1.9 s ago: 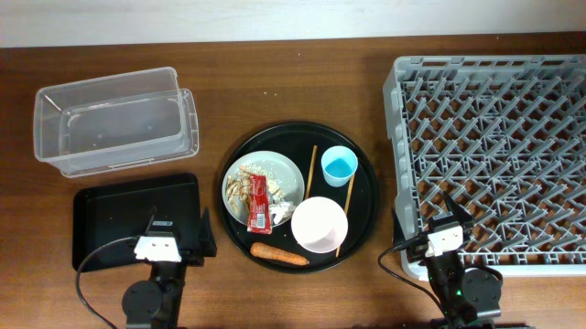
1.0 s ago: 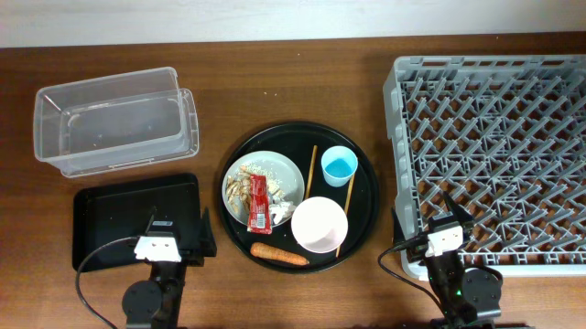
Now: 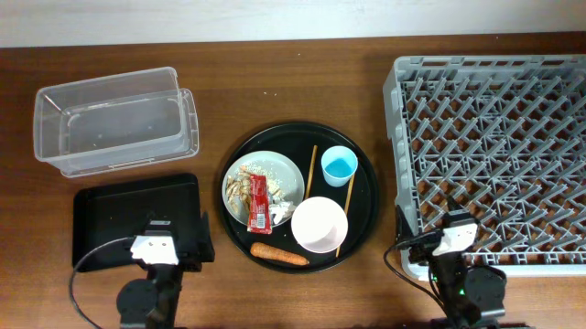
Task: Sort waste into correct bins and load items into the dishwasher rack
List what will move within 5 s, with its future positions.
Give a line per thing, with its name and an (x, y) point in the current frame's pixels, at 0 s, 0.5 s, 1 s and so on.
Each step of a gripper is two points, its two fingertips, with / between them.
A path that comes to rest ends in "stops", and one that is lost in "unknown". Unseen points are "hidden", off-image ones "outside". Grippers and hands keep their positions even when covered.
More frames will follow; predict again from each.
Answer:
red wrapper: (259, 204) (259, 204) (259, 204) (259, 204) (200, 155) (157, 120) (157, 120) (157, 120) hidden hidden (159, 120)
crumpled white tissue: (281, 211) (281, 211) (281, 211) (281, 211) (281, 211) (282, 211) (257, 193) (130, 110) hidden hidden (138, 145)
blue cup: (339, 165) (339, 165) (339, 165) (339, 165) (339, 165) (339, 165) (339, 165) (339, 165) (339, 165) (326, 148) (313, 128)
robot's left gripper: (156, 212)/(205, 213) (162, 199)/(211, 199) (225, 202)/(260, 206) (255, 213)/(255, 213) (137, 115)/(147, 112) (249, 194)/(272, 196) (277, 211)/(277, 211) (127, 121)/(128, 121) (195, 108)/(216, 107) (323, 158)/(329, 161) (306, 127)/(306, 127)
robot's right gripper: (399, 206)/(446, 197) (405, 200)/(453, 194) (399, 199)/(445, 193) (399, 199)/(446, 193) (399, 199)/(445, 193) (399, 199)/(445, 193) (399, 199)/(446, 194) (399, 199)/(445, 194) (399, 199)/(445, 194) (399, 203)/(445, 197) (348, 178)/(377, 151)

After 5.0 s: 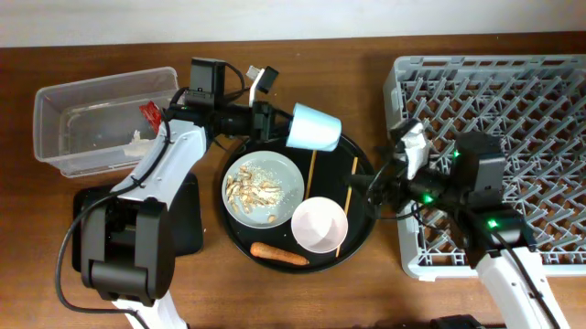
blue cup: (313, 128) (329, 140) (344, 151) (346, 155) (446, 156) (525, 204) (533, 217) (535, 214) stops
pink bowl: (320, 224) (320, 224) (320, 224) (320, 224) (320, 224) (320, 224) (320, 223) (320, 223) (321, 194) (488, 64) (505, 103)
robot's left gripper: (306, 127)/(306, 127) (338, 150)/(338, 150) (343, 154)/(343, 154) (344, 154)/(344, 154) (217, 149)/(242, 148) (199, 153)/(226, 153) (197, 159)/(227, 159) (187, 164)/(221, 162) stops
robot's right gripper: (348, 178)/(377, 151) (337, 175)/(354, 134) (337, 176)/(351, 139) (339, 174)/(347, 149) (414, 157)/(436, 156) (548, 198)/(569, 219) (501, 137)/(540, 163) (334, 200)/(358, 193) (346, 186)/(346, 186) outside (539, 131)/(540, 131)

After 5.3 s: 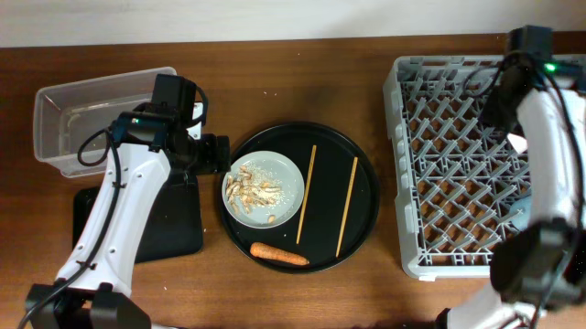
wooden chopstick: (346, 207) (370, 193) (395, 180) (415, 172) (420, 188) stops
wooden chopstick: (306, 194) (304, 192) (303, 191) (301, 190) (301, 190) (301, 190) (303, 192) (316, 192) (401, 196) (422, 195) (419, 192)
carrot: (278, 254) (277, 248) (275, 242) (274, 238) stops
robot's left gripper: (182, 165)/(227, 160) (182, 165)/(227, 160) (182, 165)/(227, 161) (182, 165)/(227, 160) (181, 165)/(227, 160) (181, 166)/(227, 161) (181, 166)/(227, 161) (181, 166)/(227, 161) (193, 161)/(238, 156) (276, 168)/(318, 170) (297, 179)/(319, 181)
robot's right gripper: (498, 119)/(523, 127) (335, 195)/(359, 200) (347, 208)/(347, 208) (422, 166)/(423, 166) (385, 150)/(410, 151) (296, 162)/(319, 165) (310, 130)/(332, 135) (316, 167)/(316, 167) (414, 143)/(414, 143) (414, 172)/(426, 171) (460, 148)/(474, 151)

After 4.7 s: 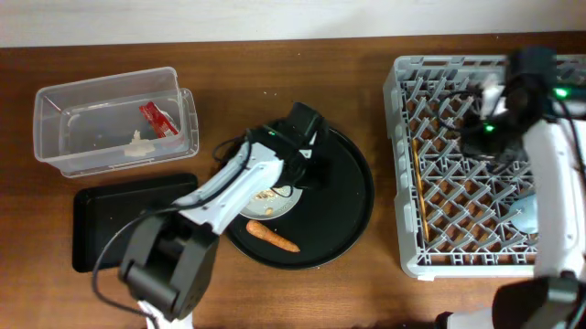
grey plate: (263, 181) (262, 181) (255, 169) (184, 189) (156, 208) (184, 197) (242, 182) (287, 170) stops
rice and peanut shell scraps: (254, 181) (253, 180) (245, 167) (168, 183) (146, 213) (143, 214) (147, 211) (150, 209) (151, 210) (150, 206) (149, 197)
rectangular black tray: (137, 222) (137, 222) (137, 222) (137, 222) (138, 219) (138, 219) (138, 219) (138, 219) (138, 219) (138, 214) (136, 203)
robot's left gripper: (295, 178)/(330, 180) (300, 179)/(320, 182) (297, 172)/(297, 172) (236, 176)/(236, 176) (196, 181)/(196, 181) (142, 169)/(142, 169) (241, 149)/(241, 149) (288, 174)/(310, 187) (130, 263)/(133, 260) (142, 274)/(142, 274) (132, 241)/(132, 241)

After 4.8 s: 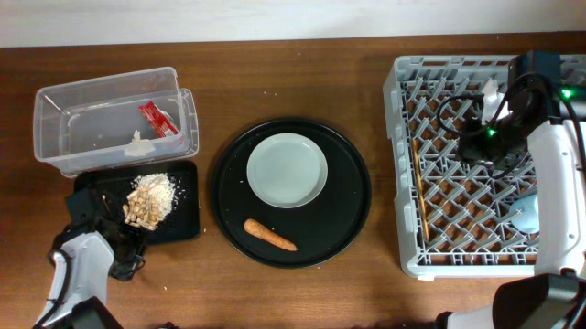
grey plate: (287, 170) (287, 170) (287, 170) (287, 172) (369, 114) (442, 102) (473, 113) stops
rice and peanut shell scraps: (149, 200) (149, 193) (148, 187) stops
carrot: (269, 236) (269, 236) (269, 236) (269, 236) (269, 236) (269, 236) (269, 236) (269, 236) (250, 224) (129, 206) (121, 226)
rectangular black tray: (136, 206) (136, 198) (135, 192) stops
robot's left gripper: (140, 258)/(140, 258) (131, 241)/(131, 241) (155, 231)/(170, 219) (169, 215)/(197, 207) (170, 214)/(198, 205) (169, 214)/(198, 205) (218, 208)/(246, 201) (260, 245)/(287, 224) (264, 223)/(270, 217) (120, 204)/(125, 197) (106, 180)/(132, 156)
robot's right gripper: (457, 155)/(472, 157) (457, 155)/(472, 157) (351, 132)/(374, 126) (318, 168)/(334, 165) (380, 119)/(381, 119) (528, 113)/(529, 113) (457, 122)/(510, 138) (437, 146)/(487, 159) (437, 146)/(486, 160) (437, 146)/(486, 160) (407, 122)/(452, 130)

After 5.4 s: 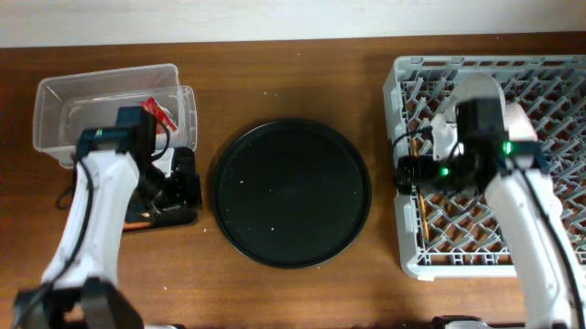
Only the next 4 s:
robot's left gripper: (159, 218)/(203, 207) (142, 210)/(193, 205) (142, 210)/(193, 205) (142, 211)/(193, 205) (142, 211)/(193, 205) (157, 201)/(207, 204) (153, 208)/(203, 209) stops
robot's right gripper: (395, 178)/(438, 179) (400, 192)/(443, 192) (421, 194)/(473, 189) (406, 203)/(454, 195) stops

